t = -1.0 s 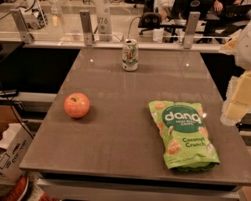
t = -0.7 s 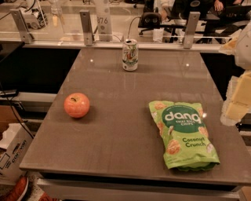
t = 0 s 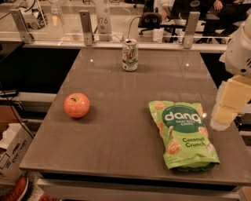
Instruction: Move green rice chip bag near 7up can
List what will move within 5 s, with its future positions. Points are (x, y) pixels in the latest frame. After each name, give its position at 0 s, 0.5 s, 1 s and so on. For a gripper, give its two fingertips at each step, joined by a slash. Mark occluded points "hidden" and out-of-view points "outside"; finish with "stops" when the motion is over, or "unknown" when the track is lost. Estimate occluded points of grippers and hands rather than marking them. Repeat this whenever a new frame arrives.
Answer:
green rice chip bag: (184, 135) (184, 135) (184, 135) (184, 135) (184, 135) (184, 135) (183, 136) (182, 136) (180, 136) (180, 133) (178, 127)
robot gripper with yellow fingers: (218, 128)/(221, 59) (203, 133)/(221, 73) (190, 138)/(218, 83) (180, 145)/(213, 94) (171, 155)/(209, 107) (163, 162)/(204, 116) (163, 160)/(199, 124) (167, 154)/(193, 130) (170, 147)/(187, 136) (173, 138)/(182, 132) (171, 128)/(179, 122)

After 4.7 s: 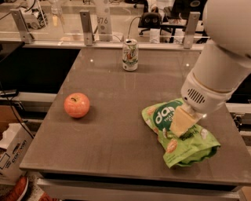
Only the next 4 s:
green rice chip bag: (180, 133) (177, 124) (176, 112) (177, 97) (172, 89) (164, 83) (156, 78) (154, 79) (152, 81)
robot gripper with yellow fingers: (173, 135)/(181, 129) (171, 124)/(179, 119) (171, 111)/(178, 106) (173, 96)/(179, 92) (169, 87)/(175, 83) (162, 81)/(167, 77) (155, 75)/(160, 72) (151, 75)/(162, 70) (147, 75)/(163, 68)

